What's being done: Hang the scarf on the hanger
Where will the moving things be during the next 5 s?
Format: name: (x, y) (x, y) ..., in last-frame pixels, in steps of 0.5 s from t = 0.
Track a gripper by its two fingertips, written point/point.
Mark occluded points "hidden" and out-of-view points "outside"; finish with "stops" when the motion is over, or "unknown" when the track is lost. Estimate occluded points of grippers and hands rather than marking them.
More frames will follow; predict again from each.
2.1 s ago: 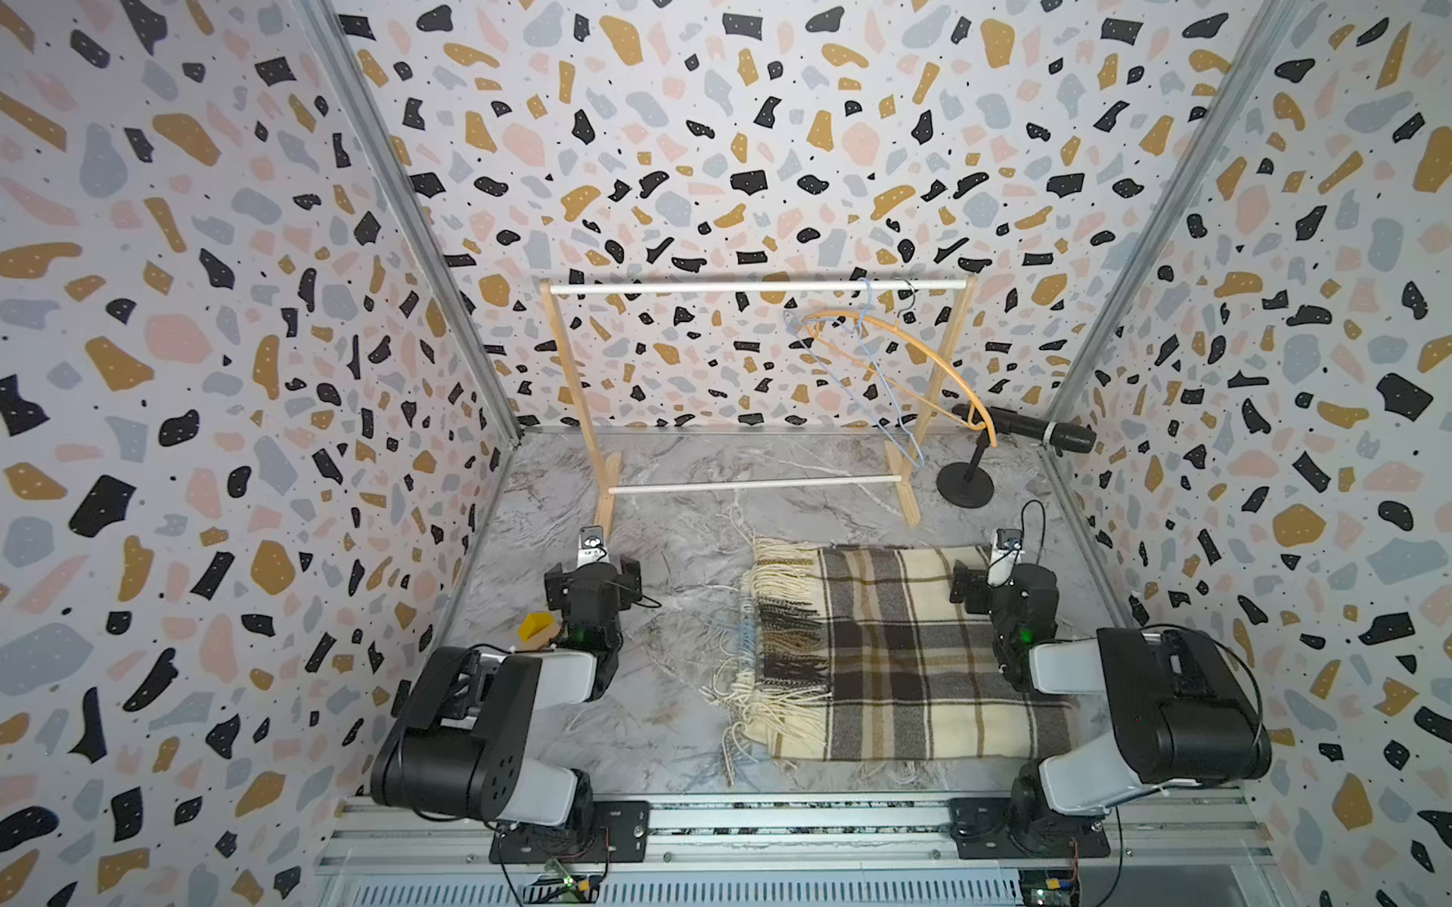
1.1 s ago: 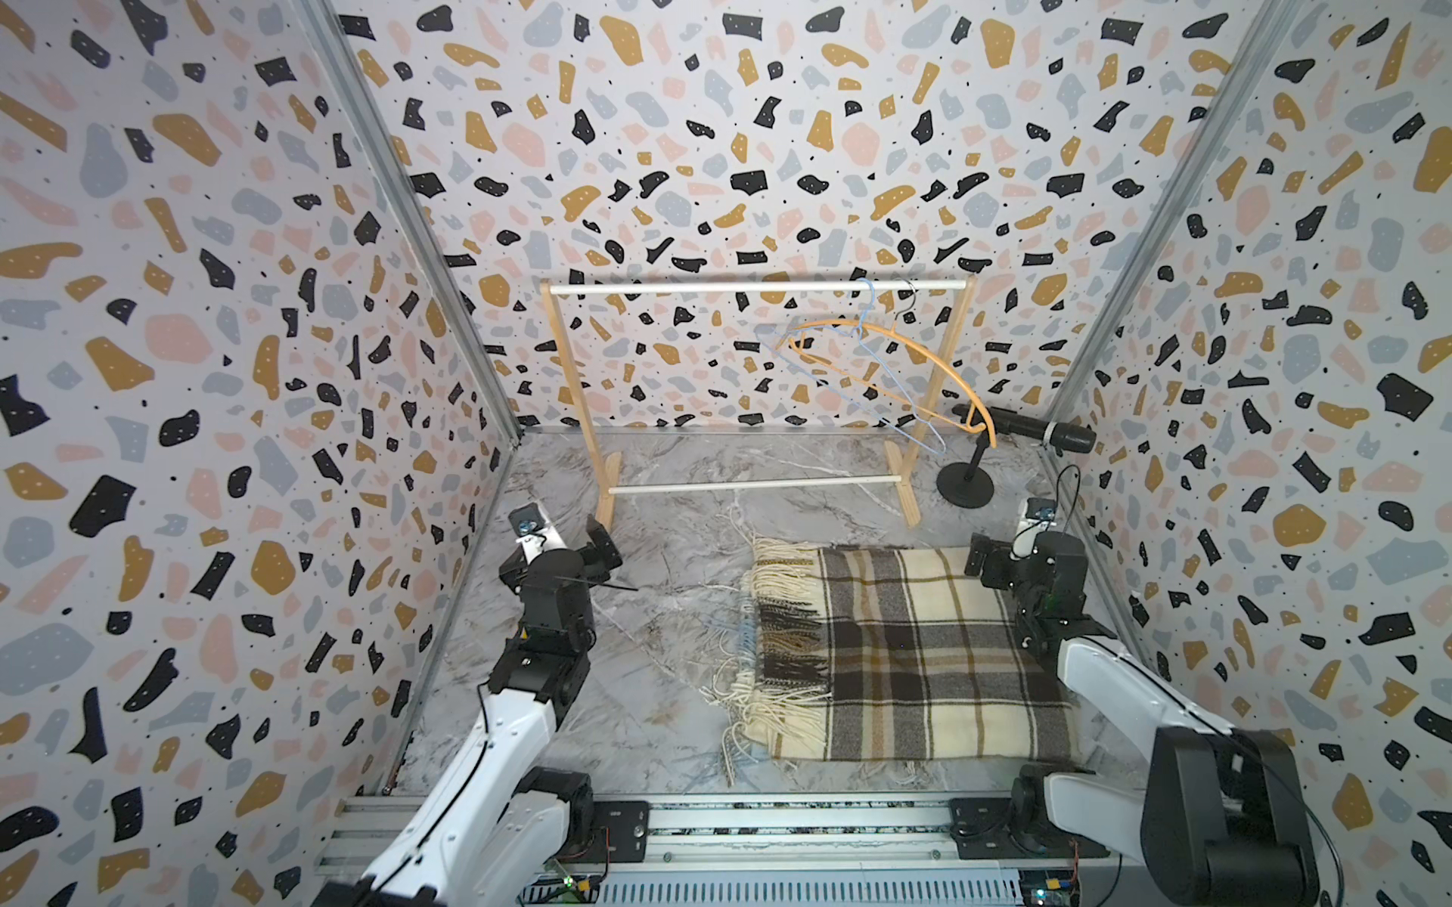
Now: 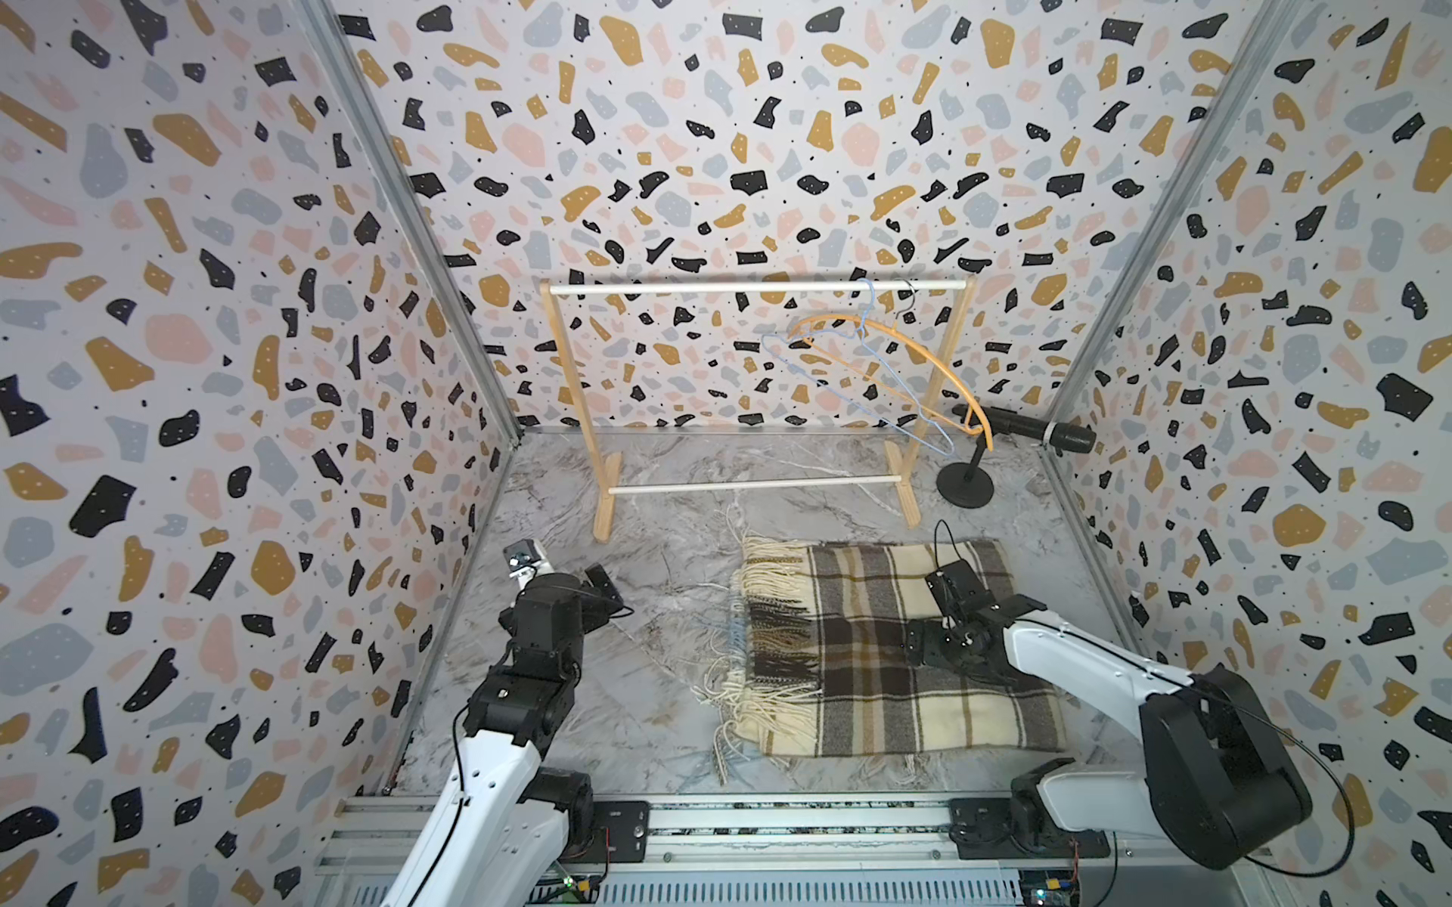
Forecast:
brown plaid scarf: (892, 649) (828, 633) (774, 617) stops
light blue wire hanger: (864, 372) (864, 372) (864, 372) (864, 372) (864, 372) (864, 372) (864, 372) (864, 372) (863, 367) (864, 359) (865, 435)
light blue plaid scarf: (878, 653) (814, 641) (760, 630) stops
robot's left gripper: (539, 597)/(597, 567) (541, 597)/(599, 567) (583, 591)/(637, 567) (601, 570)/(653, 550) (615, 558)/(664, 541) (618, 558)/(667, 542) stops
robot's right gripper: (910, 654)/(968, 665) (851, 629)/(904, 641) (803, 618)/(854, 629) (839, 556)/(896, 536) (852, 445)/(909, 422) (842, 412)/(886, 397) (864, 407)/(903, 392) (860, 414)/(885, 404) (868, 409)/(870, 408) (865, 394)/(867, 393) (855, 447)/(857, 446)

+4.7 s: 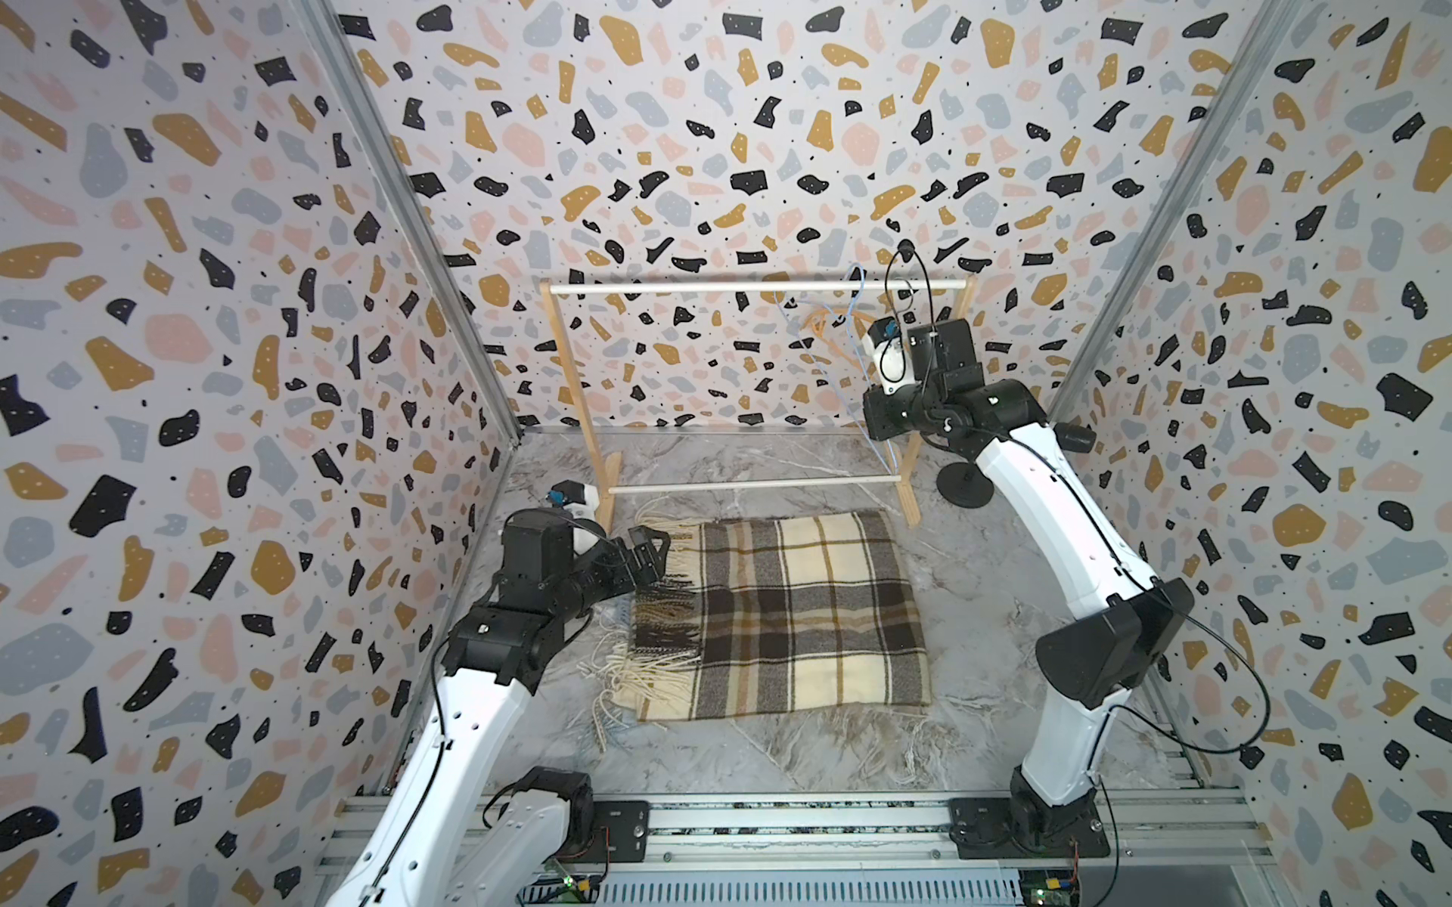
light blue wire hanger: (864, 367) (866, 480) (856, 556) (834, 558) (833, 557) (804, 572) (755, 606) (744, 621) stops
robot's left gripper: (619, 557)/(669, 539) (636, 543)/(684, 525) (725, 474)/(773, 469) (788, 477)/(826, 475) (816, 489)/(822, 488) (777, 498)/(778, 498) (709, 551)/(709, 551) (694, 569)/(694, 569) stops
robot's right gripper: (862, 405)/(865, 404) (855, 500)/(857, 499) (855, 582)/(857, 581) (845, 585)/(847, 584) (844, 587)/(846, 586) (796, 615)/(831, 591) (847, 589)/(885, 578) (906, 619)/(941, 637) (897, 617)/(913, 629) (892, 621)/(904, 634) (871, 610)/(872, 611)

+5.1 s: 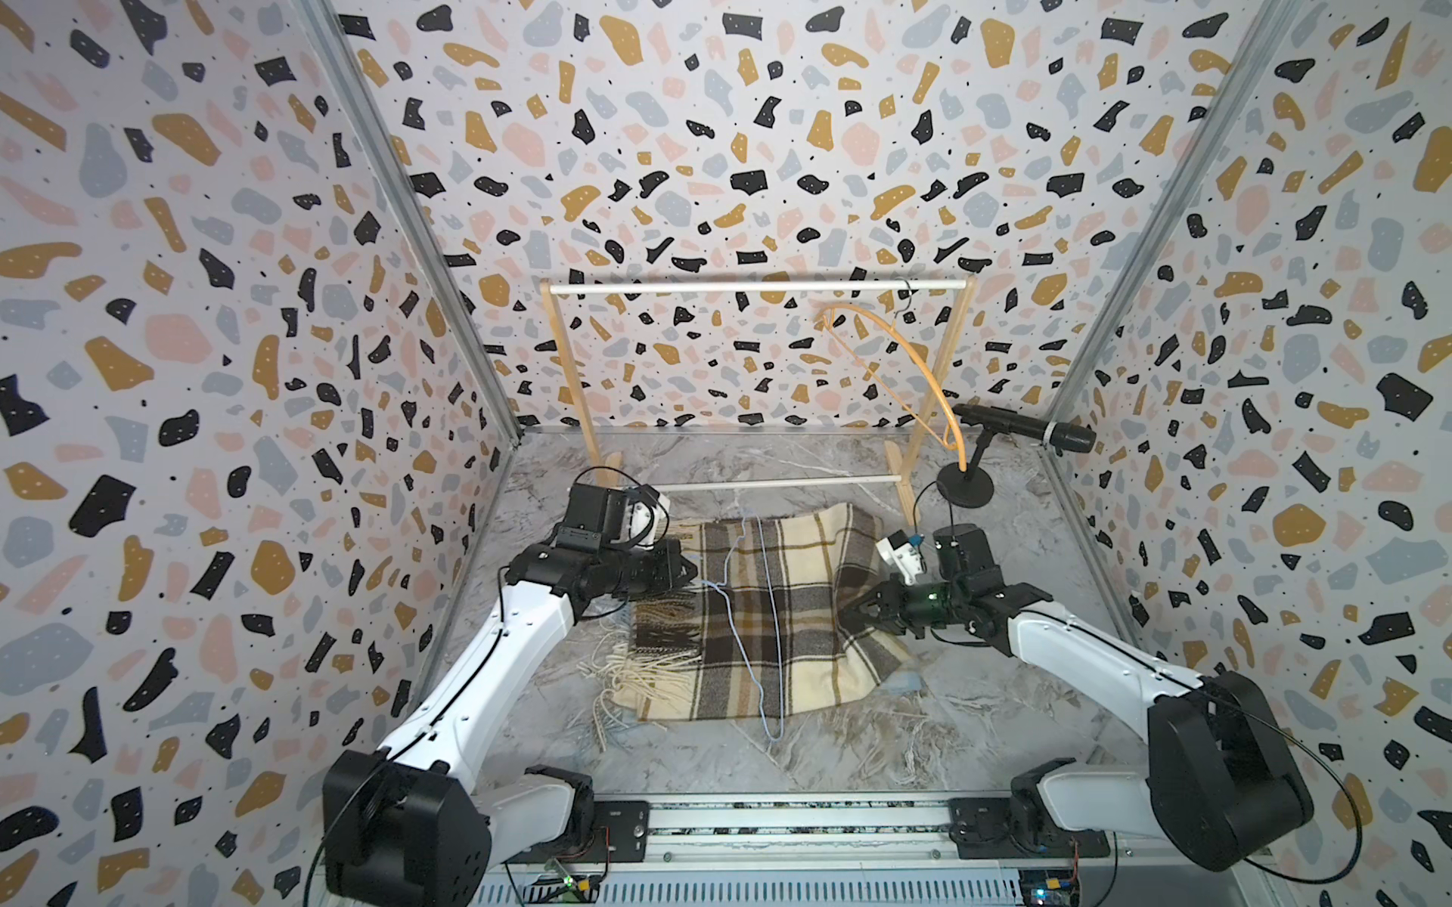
brown plaid scarf: (760, 614) (736, 618) (721, 623) stops
robot's left gripper: (697, 571)/(698, 571) (705, 569)/(705, 569) (707, 568)/(707, 568) (702, 565)/(702, 565) (701, 565)/(702, 565) (706, 562)/(707, 562) (706, 560)/(707, 560) (705, 561)/(705, 560) (704, 561)/(704, 561) (678, 554)/(705, 547) (608, 583)/(661, 572)
robot's right gripper: (845, 612)/(846, 613) (750, 634)/(751, 635) (709, 652)/(713, 653) (741, 631)/(758, 633) (768, 609)/(787, 611) (726, 611)/(741, 614) (748, 604)/(767, 604) (730, 626)/(749, 625) (722, 621)/(724, 621) (737, 609)/(739, 610) (745, 605)/(747, 606)

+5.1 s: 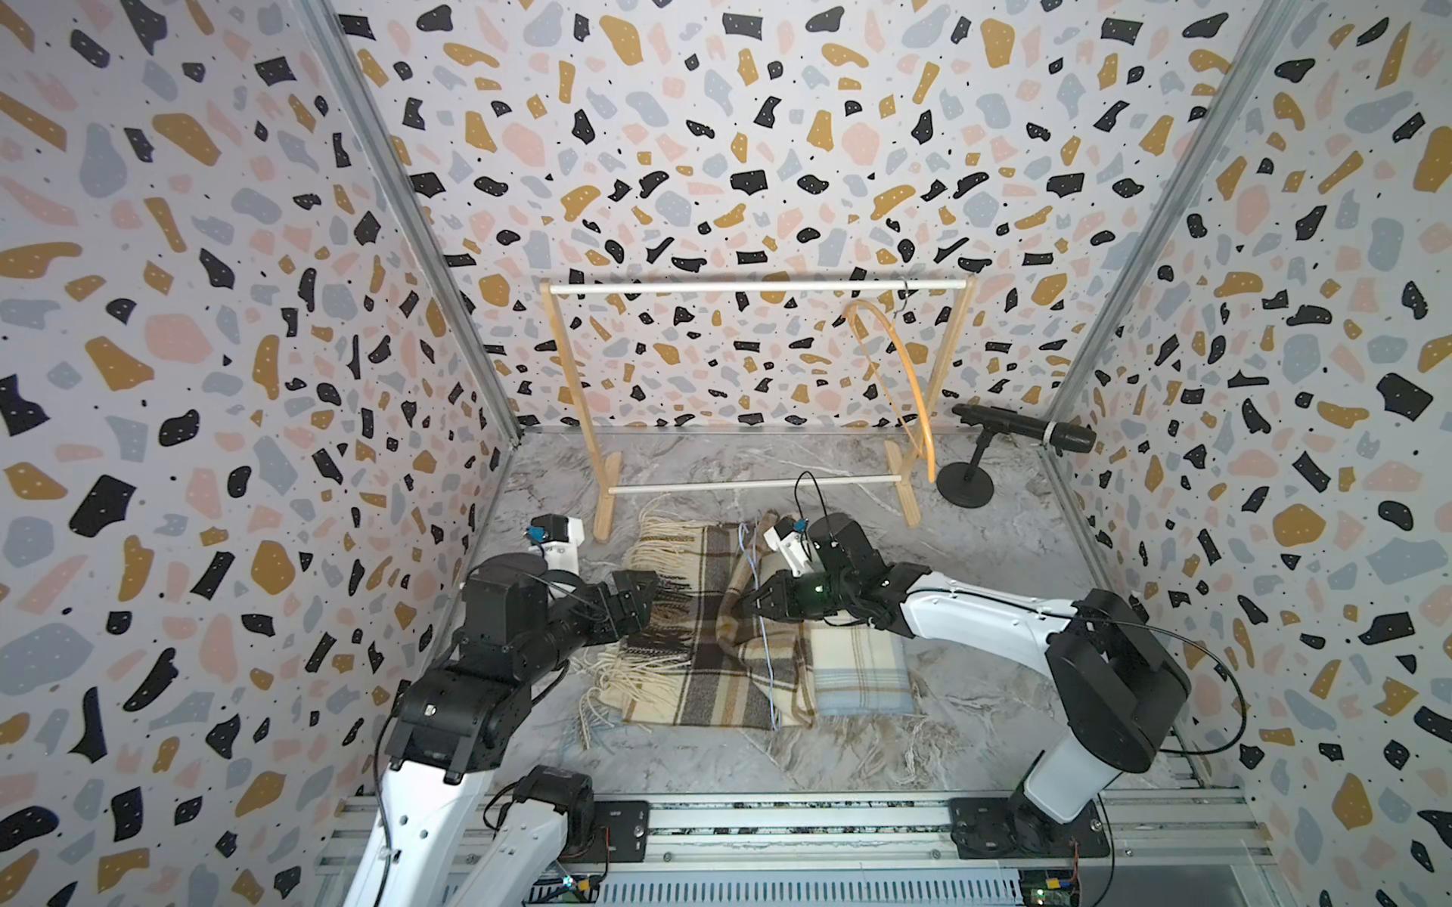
robot's left gripper: (605, 590)/(658, 579) (656, 626)/(688, 609) (709, 630)/(739, 615) (735, 612)/(738, 611) (678, 592)/(679, 592) (640, 592)/(641, 592) (638, 586)/(639, 586) (631, 581)/(632, 581) (622, 585)/(623, 584) stops
robot's right gripper: (746, 605)/(747, 605) (752, 607)/(754, 608) (753, 608)/(754, 609) (750, 609)/(752, 609) (741, 590)/(743, 591) (757, 603)/(758, 603) (772, 600)/(774, 601) (783, 605)/(785, 605) stops

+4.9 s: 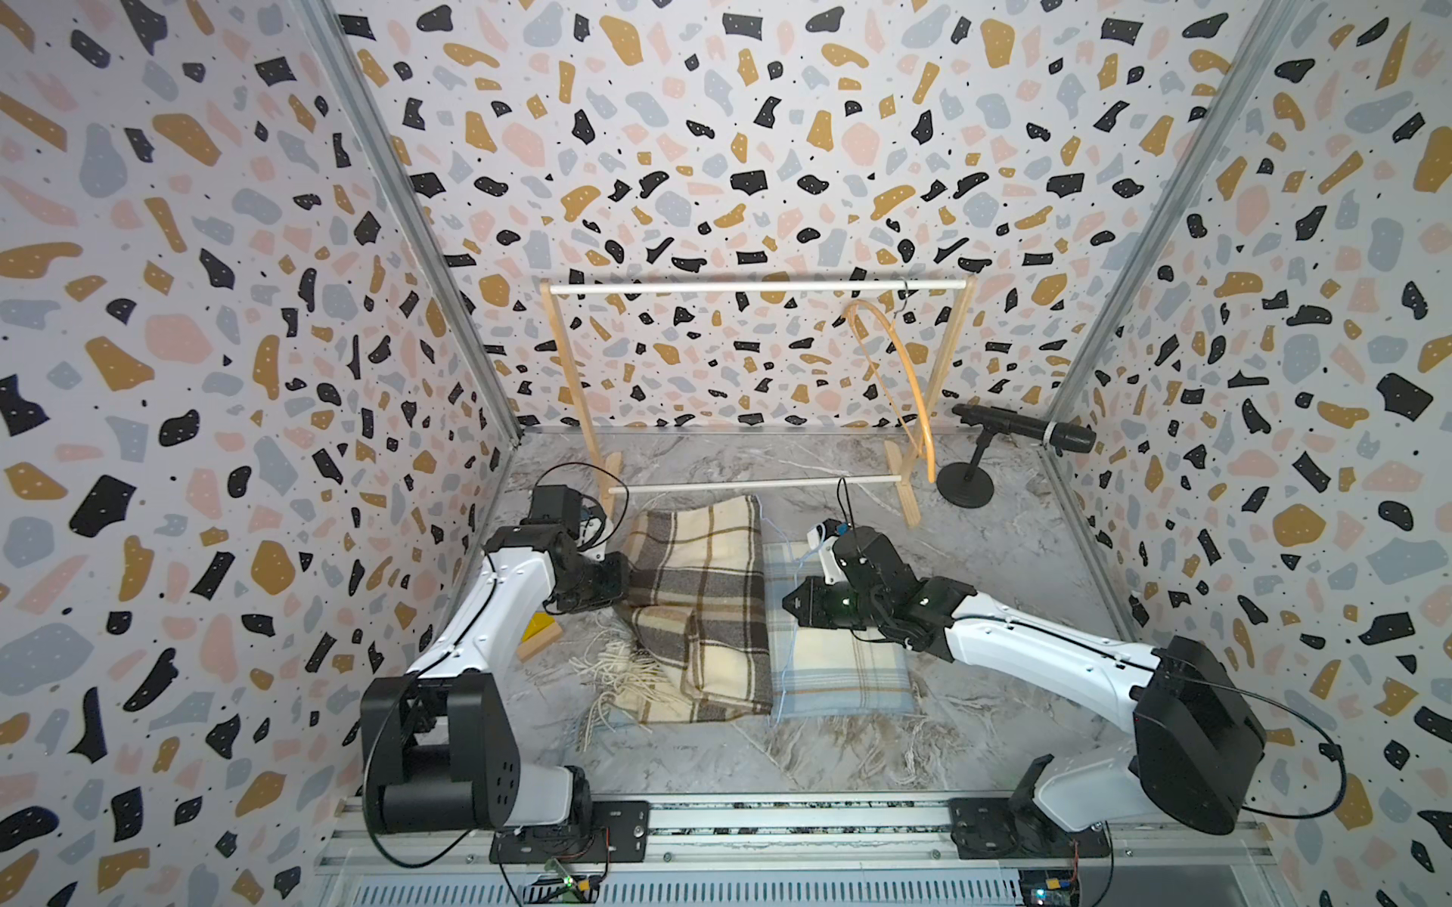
brown plaid scarf: (690, 612) (691, 612) (692, 612) (696, 609) (717, 595) (769, 565) (782, 558) (783, 559) (783, 566) (730, 516) (651, 507)
light blue wire hanger: (776, 605) (778, 604) (780, 603) (782, 598) (792, 567) (814, 526) (819, 517) (817, 517) (798, 519) (715, 459) (658, 417)
robot's left gripper: (624, 592)/(624, 592) (625, 602)/(626, 602) (624, 595)/(625, 594) (624, 608)/(629, 605) (600, 595)/(625, 583) (695, 544)/(723, 547) (813, 559)/(837, 568) (837, 551)/(837, 551) (818, 553)/(818, 553) (736, 483)/(736, 483) (688, 445)/(688, 445)
robot's right gripper: (786, 602)/(788, 602) (786, 598)/(788, 598) (792, 591)/(794, 591) (792, 587)/(793, 588) (789, 556)/(791, 556) (800, 505)/(802, 505) (803, 502)/(805, 502) (802, 497)/(804, 497) (816, 477)/(850, 474) (893, 502)/(954, 486) (900, 515)/(964, 498)

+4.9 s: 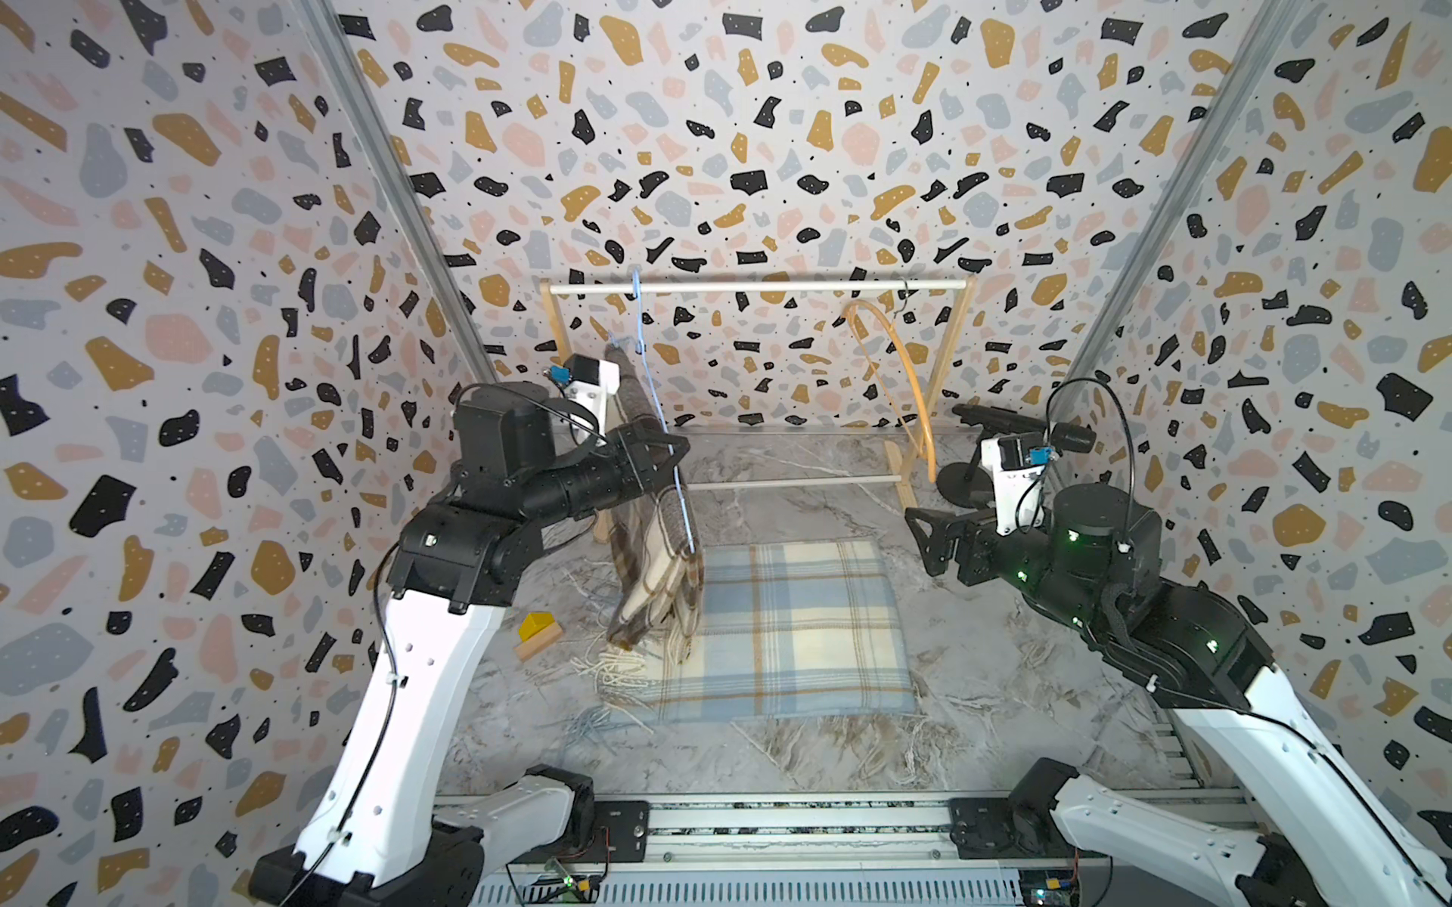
brown plaid scarf: (647, 512) (670, 487) (676, 472) (684, 458) (686, 451) (685, 449) (688, 460) (699, 473) (704, 473) (709, 497) (743, 529)
light blue wire hanger: (660, 422) (648, 398) (656, 374) (665, 362) (666, 358) (665, 356) (666, 367) (677, 378) (685, 379) (701, 411) (742, 450)
robot's left gripper: (690, 449)/(690, 449) (679, 417)/(680, 416) (711, 385)/(712, 385) (725, 371)/(726, 370) (730, 369)/(731, 369) (730, 366)/(730, 366) (729, 375)/(729, 375) (731, 390)/(732, 389) (733, 392)/(733, 391) (743, 428)/(743, 428) (768, 478)/(768, 478)
robot's right gripper: (906, 512)/(971, 497) (818, 549)/(855, 536) (768, 618)/(797, 586) (740, 617)/(769, 583) (711, 592)/(745, 564) (694, 573)/(714, 557) (729, 585)/(729, 585) (755, 594)/(756, 593) (774, 595)/(778, 593) (793, 605)/(834, 571) (807, 498)/(855, 473)

